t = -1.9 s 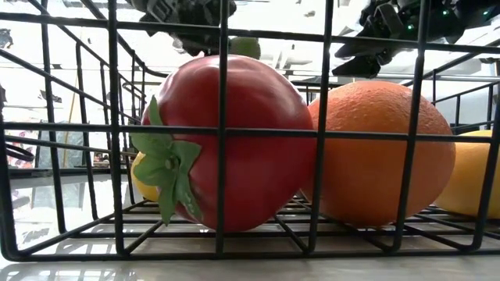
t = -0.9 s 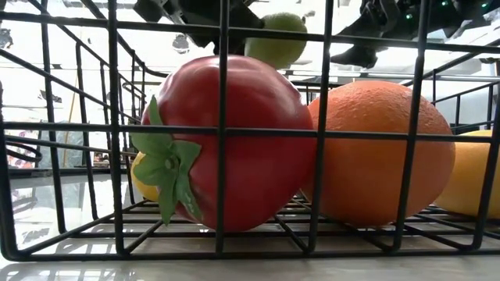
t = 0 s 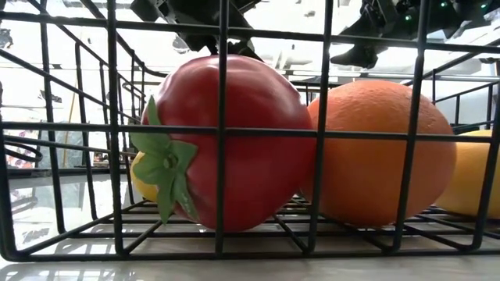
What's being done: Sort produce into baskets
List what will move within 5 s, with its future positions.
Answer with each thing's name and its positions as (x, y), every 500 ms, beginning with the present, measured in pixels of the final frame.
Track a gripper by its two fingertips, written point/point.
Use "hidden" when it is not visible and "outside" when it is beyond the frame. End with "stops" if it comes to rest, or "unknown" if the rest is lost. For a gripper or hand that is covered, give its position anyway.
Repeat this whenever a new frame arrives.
black wire basket: (285, 129) (289, 121) (295, 118) (297, 117) (297, 117) (295, 117) (291, 116) stops
red tomato: (227, 143) (216, 149) (218, 151) (219, 151) (219, 151) (216, 151) (211, 151) stops
orange: (376, 154) (340, 155) (329, 156) (324, 157) (324, 157) (321, 157) (315, 157) (311, 157) stops
yellow lemon with dark stem: (480, 174) (441, 172) (425, 172) (419, 173) (419, 173) (415, 172) (408, 172) (402, 172) stops
yellow lemon: (159, 173) (165, 173) (173, 172) (177, 172) (177, 172) (175, 172) (172, 172) stops
robot's left gripper: (267, 71)/(252, 37) (261, 85)/(252, 59) (255, 64)/(242, 34) (252, 44)/(246, 31) (222, 45)/(229, 39) (198, 59)/(205, 51) (188, 48)/(195, 41) (178, 61)/(187, 56) (178, 60)/(187, 52) (179, 39)/(189, 32) (178, 43)/(188, 39)
robot's right gripper: (332, 42)/(330, 62) (332, 42)/(331, 63) (332, 43)/(331, 63) (324, 66)/(325, 84) (300, 100)/(306, 111) (296, 116)/(300, 127) (295, 130)/(296, 141) (304, 113)/(307, 125) (311, 137)/(322, 152) (308, 126)/(325, 136) (305, 127)/(308, 136)

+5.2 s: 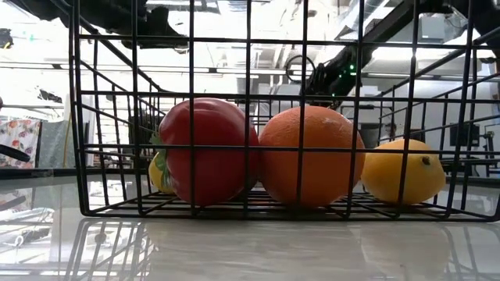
black wire basket: (287, 116) (277, 116) (275, 116) (272, 116) (271, 116) (270, 116) (269, 117) (263, 121) (255, 126) (252, 128) (251, 128)
red tomato: (208, 151) (188, 151) (192, 151) (189, 151) (189, 151) (189, 151) (192, 150) (193, 148) (187, 145) (183, 144) (182, 144)
orange: (311, 157) (298, 157) (297, 157) (294, 157) (293, 157) (293, 157) (300, 156) (318, 155) (333, 154) (338, 153) (340, 153)
yellow lemon with dark stem: (402, 172) (391, 172) (390, 172) (387, 172) (385, 172) (384, 172) (392, 172) (417, 173) (442, 173) (455, 173) (459, 173)
yellow lemon: (170, 172) (162, 172) (162, 172) (159, 172) (159, 172) (159, 172) (155, 172) (144, 172) (138, 172) hidden hidden
robot's left gripper: (178, 45)/(187, 43) (175, 56)/(184, 56) (166, 91)/(174, 94) (160, 129)/(168, 129) (161, 139)/(171, 142) (160, 136)/(172, 140) (178, 144)/(188, 151) (189, 141)/(198, 149) (194, 144)/(202, 152) (189, 148)/(197, 155) (189, 148)/(197, 155)
robot's right gripper: (301, 130)/(300, 139) (305, 143)/(304, 147) (302, 150)/(300, 153) (301, 154)/(299, 155) (304, 166)/(304, 165) (303, 170)/(307, 166) (299, 171)/(304, 164) (297, 173)/(301, 166) (296, 173)/(299, 170) (286, 168)/(288, 168) (286, 176)/(287, 174)

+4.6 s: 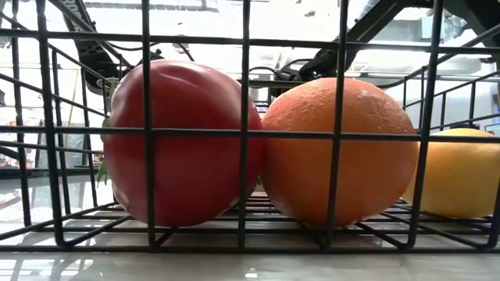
black wire basket: (252, 128) (251, 128) (251, 129) (256, 129) (262, 129) (262, 129) (263, 129) (264, 129) (267, 129) (274, 129) (275, 129)
red tomato: (183, 144) (182, 144) (181, 144) (187, 143) (195, 144) (195, 144) (196, 144) (197, 144) (203, 143) (215, 143) (218, 143)
orange: (339, 153) (340, 153) (341, 152) (343, 153) (348, 153) (348, 153) (349, 153) (350, 153) (354, 153) (362, 153) (364, 153)
robot's left gripper: (189, 148)/(197, 155) (188, 148)/(196, 155) (180, 144)/(189, 152) (170, 134)/(179, 142) (166, 124)/(176, 133) (161, 116)/(172, 124) (176, 122)/(185, 124) (184, 151)/(193, 150) (218, 155)/(227, 156) (229, 166)/(237, 167) (219, 174)/(225, 175)
robot's right gripper: (285, 169)/(287, 168) (286, 176)/(287, 175) (288, 175)/(288, 175) (294, 163)/(294, 163) (295, 115)/(295, 115) (290, 89)/(287, 90) (286, 90)/(281, 94) (289, 108)/(291, 113) (282, 103)/(285, 108) stops

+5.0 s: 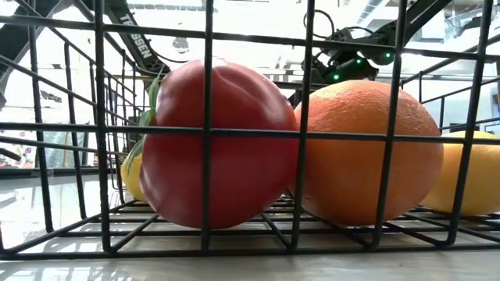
black wire basket: (275, 129) (275, 129) (278, 131) (284, 134) stops
red tomato: (218, 143) (218, 143) (222, 144) (235, 143) (236, 143) (236, 143) (236, 143) (243, 143) (247, 143) stops
orange: (364, 153) (364, 153) (368, 153) (384, 153) (385, 153) (385, 153) (386, 153) (392, 153) stops
yellow lemon with dark stem: (466, 173) (466, 173) (470, 173) (477, 173) (477, 173) (477, 173) (478, 173) (481, 173) (482, 173) (482, 173) (477, 173)
robot's left gripper: (219, 174)/(225, 176) (215, 160)/(217, 159) (185, 143)/(187, 143) (166, 155)/(168, 155) (167, 155)/(169, 157) (173, 171)/(172, 175) (176, 169)/(176, 173) (178, 169)/(178, 171) (178, 170)/(178, 170) (180, 123)/(180, 123) (168, 88)/(167, 87)

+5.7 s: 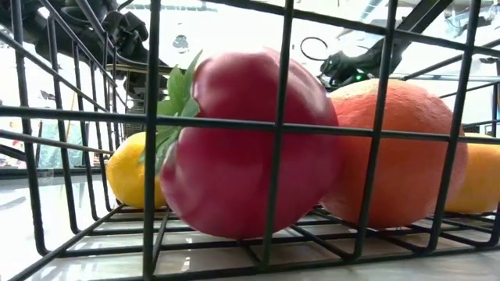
black wire basket: (286, 137) (286, 137) (284, 137) (280, 137) (278, 137) (278, 137) (278, 137) (278, 137) (261, 137) (249, 137) (241, 137)
red tomato: (248, 143) (249, 143) (234, 143) (209, 143) (198, 144) (198, 144) (198, 144) (198, 144) (161, 144) (131, 144) (105, 143)
orange: (389, 153) (390, 153) (387, 153) (380, 153) (377, 153) (377, 153) (377, 153) (377, 153) (353, 153) (334, 153) (319, 152)
yellow lemon with dark stem: (470, 173) (470, 173) (468, 173) (466, 173) (466, 173) (466, 173) (466, 173) (466, 173) (447, 173) (432, 172) (419, 172)
green lime: hidden hidden hidden hidden hidden hidden hidden hidden (216, 176) (206, 176) (192, 176)
dark purple plum: hidden hidden hidden (319, 164) (319, 164) (319, 164) (319, 164) (319, 164) (295, 161) (279, 160) (267, 161)
robot's left gripper: (176, 85)/(174, 73) (172, 96)/(171, 87) (170, 97)/(174, 92) (172, 92)/(179, 87) (204, 120)/(214, 114) (231, 131)/(241, 126) (243, 119)/(249, 116) (254, 111)/(260, 109) (215, 107)/(222, 105) (218, 108)/(225, 107) (203, 92)/(211, 89)
robot's right gripper: (291, 127)/(294, 131) (300, 109)/(303, 113) (306, 152)/(310, 155) (306, 140)/(310, 144) (300, 118)/(307, 126) (306, 98)/(312, 108) (312, 106)/(317, 114) (311, 130)/(315, 137) (306, 139)/(307, 146) (300, 141)/(300, 146) (309, 140)/(311, 140)

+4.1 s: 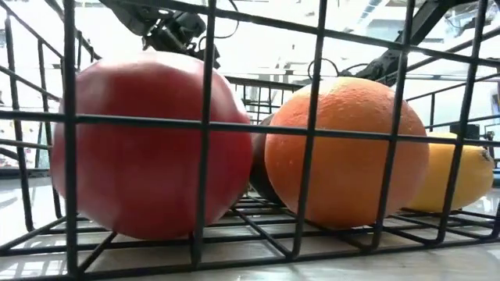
black wire basket: (256, 137) (248, 137) (239, 137) (233, 137) (227, 137) (219, 137) (202, 139) (198, 139) (189, 140) (183, 140) (182, 140)
red tomato: (152, 144) (126, 144) (100, 143) (86, 143) (79, 143) (61, 144) (8, 144) (2, 142) hidden hidden hidden
orange: (347, 153) (331, 153) (316, 152) (303, 152) (293, 152) (256, 150) (139, 144) (113, 143) (74, 141) (50, 140) (48, 140)
yellow lemon with dark stem: (443, 173) (430, 172) (416, 172) (407, 172) (399, 171) (382, 171) (332, 171) (322, 171) (295, 172) (271, 171) (270, 170)
green lime: (216, 176) (203, 176) (190, 176) (180, 176) (173, 176) (141, 177) (37, 179) hidden hidden hidden hidden
dark purple plum: (289, 160) (277, 160) (264, 161) (255, 161) (249, 161) (244, 161) hidden hidden (162, 157) (150, 156) (148, 156)
robot's left gripper: (218, 105)/(224, 103) (215, 103)/(222, 102) (205, 92)/(212, 88) (205, 88)/(213, 86) (203, 92)/(211, 90) (202, 92)/(210, 91) (198, 99)/(207, 97) stops
robot's right gripper: (307, 140)/(307, 147) (301, 141)/(300, 146) (309, 142)/(308, 142) (312, 151)/(310, 146) (306, 161)/(303, 156) (298, 165)/(293, 158) (285, 160)/(279, 155) (284, 158)/(277, 155) (280, 156)/(272, 153) (276, 155)/(267, 151) (278, 160)/(269, 156)

